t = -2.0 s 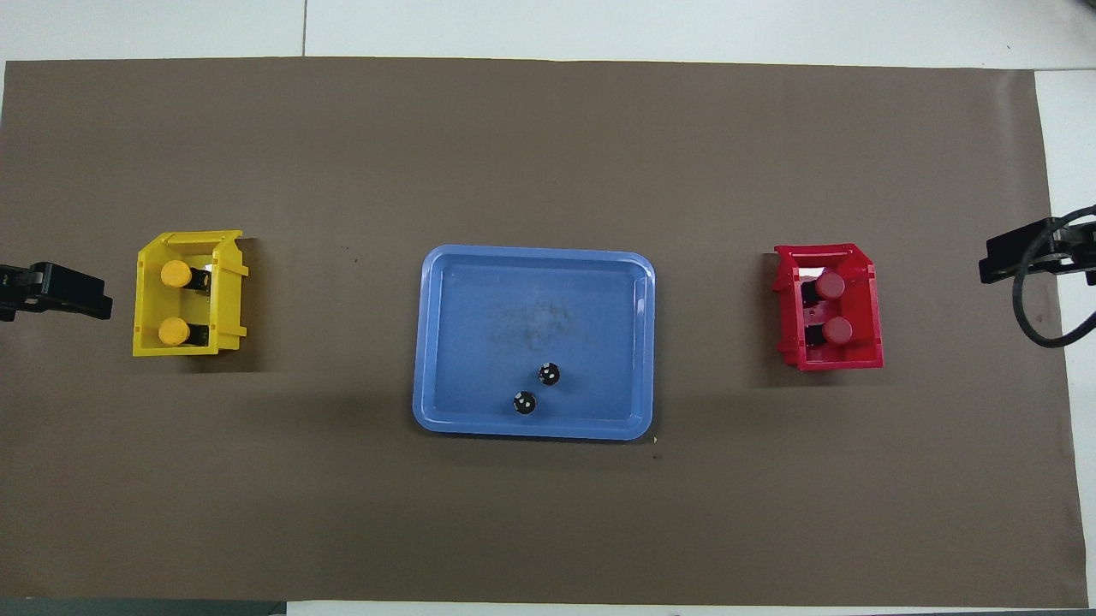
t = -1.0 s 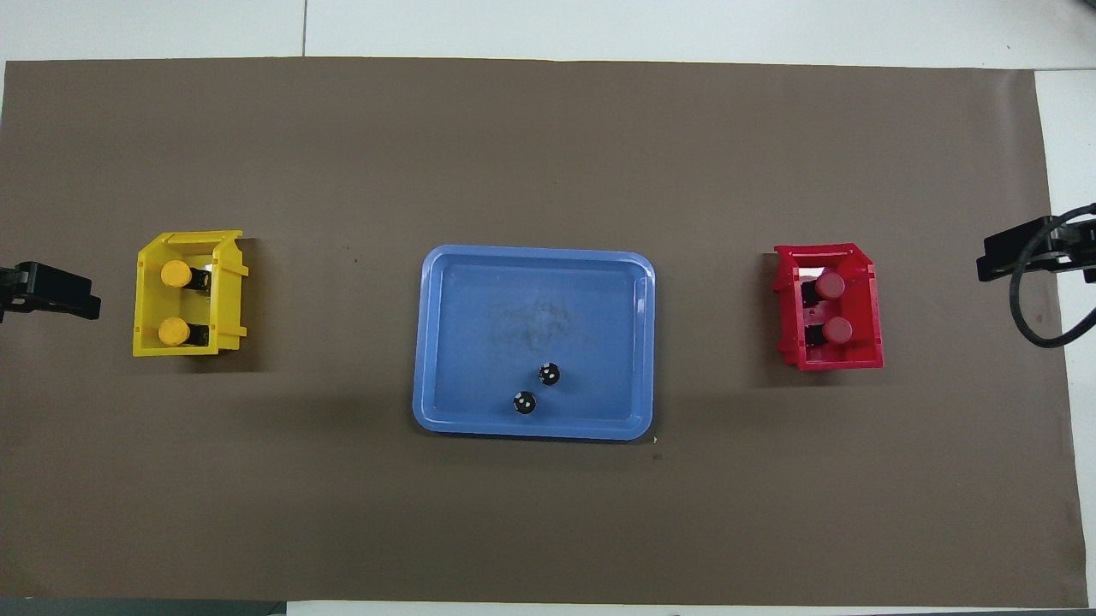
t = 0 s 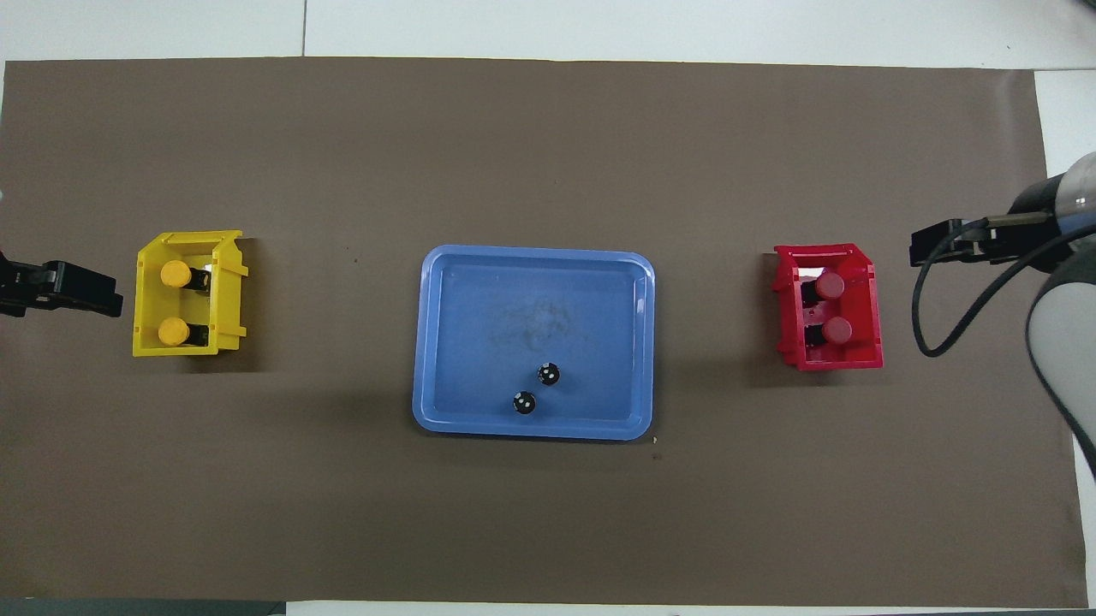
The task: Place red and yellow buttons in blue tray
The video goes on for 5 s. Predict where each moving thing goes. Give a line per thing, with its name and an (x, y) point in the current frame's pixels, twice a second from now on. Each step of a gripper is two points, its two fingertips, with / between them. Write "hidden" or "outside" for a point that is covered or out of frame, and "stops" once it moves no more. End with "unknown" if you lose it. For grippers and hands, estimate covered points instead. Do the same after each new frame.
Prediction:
red button: (825, 287) (825, 287) (825, 287) (825, 287) (825, 287) (786, 248) (611, 257) hidden hidden (548, 306) (548, 306)
yellow button: (183, 275) (183, 275) (183, 275) (183, 275) (183, 275) (183, 275) (183, 275) (183, 275) (183, 275) (183, 275) (255, 233)
robot's left gripper: (110, 304)/(19, 305) (102, 295)/(12, 297) (94, 293)/(3, 297) (94, 293)/(3, 297) (84, 292)/outside (85, 272)/outside (164, 248)/(109, 251) (191, 249)/(146, 252) (194, 265)/(150, 268) (182, 258)/(155, 260) (245, 217)/(214, 223)
robot's right gripper: (988, 252)/(913, 255) (885, 243)/(832, 246) (859, 265)/(815, 268) (852, 274)/(810, 277) (842, 278)/(815, 280) (866, 238)/(834, 242) (630, 249)/(599, 246) (570, 287)/(542, 286) (581, 290)/(533, 288) (830, 227)/(760, 234) (858, 294)/(807, 303)

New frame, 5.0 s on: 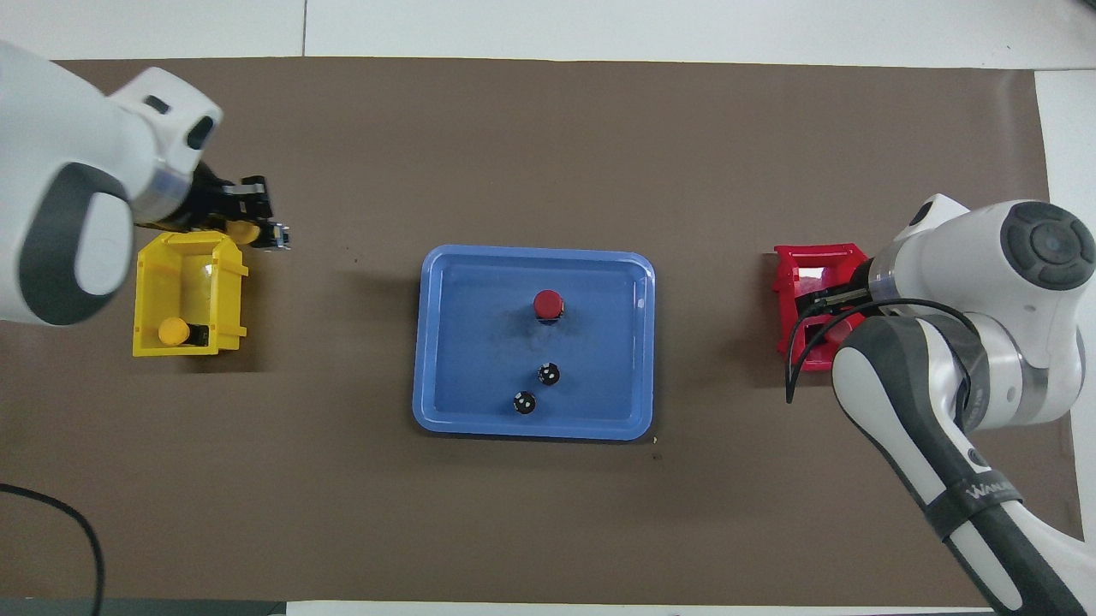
red button: (831, 332) (831, 332) (831, 332) (829, 311) (827, 284) hidden hidden hidden (608, 308) stops
yellow button: (255, 233) (450, 291) (489, 306) (498, 312) stops
yellow button: (181, 332) hidden (181, 332) (181, 332) hidden (181, 332) (181, 332) (181, 332) (181, 317) (179, 281) (324, 286)
robot's left gripper: (245, 217)/(214, 223) (471, 284)/(444, 292) (496, 297)/(470, 304) (503, 289)/(447, 303) (285, 242)/(211, 245) (160, 269)/(99, 269) (177, 314)/(125, 313) (192, 318)/(144, 318) (186, 318)/(155, 318) (170, 262)/(138, 263) (358, 274)/(327, 278)
robot's right gripper: (858, 294)/(807, 303) (863, 316)/(818, 325) (849, 326)/(818, 332) (863, 306)/(834, 312) (757, 261)/(724, 263) (629, 287)/(600, 286) (629, 302)/(601, 302) (644, 301)/(598, 300) (867, 229)/(783, 219) (1094, 245)/(993, 244) outside/(1023, 255)

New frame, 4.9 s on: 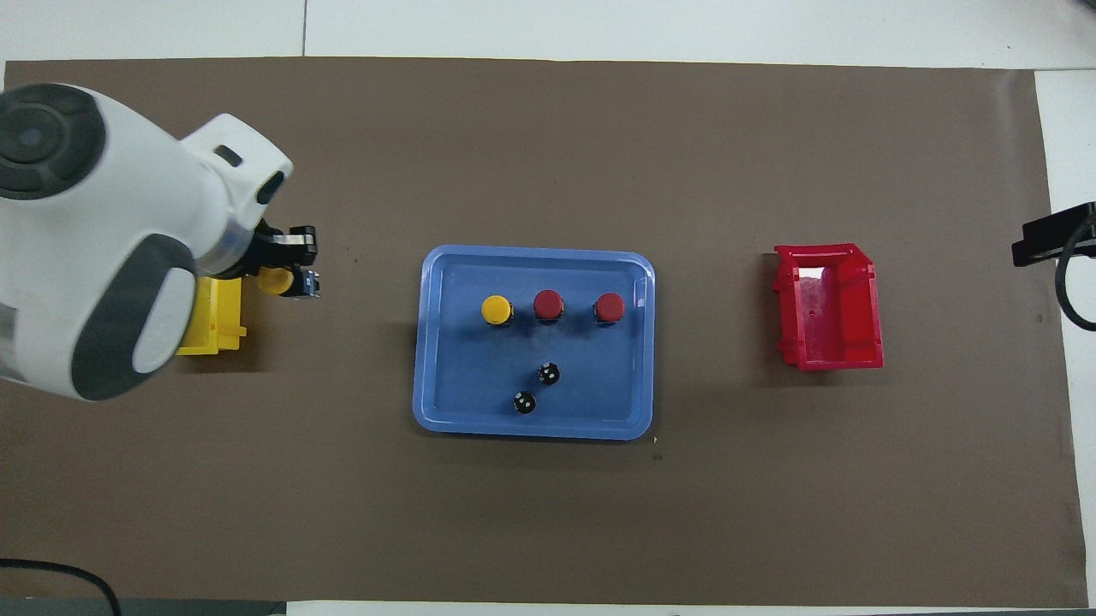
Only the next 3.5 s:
yellow button: (286, 281) (418, 299) (438, 315) (447, 316) stops
robot's left gripper: (301, 264)/(269, 267) (419, 281)/(392, 285) (442, 297)/(416, 300) (454, 299)/(423, 303) (454, 280)/(389, 290) (276, 272)/(193, 273) (129, 276)/(43, 281) (122, 269)/(33, 271)

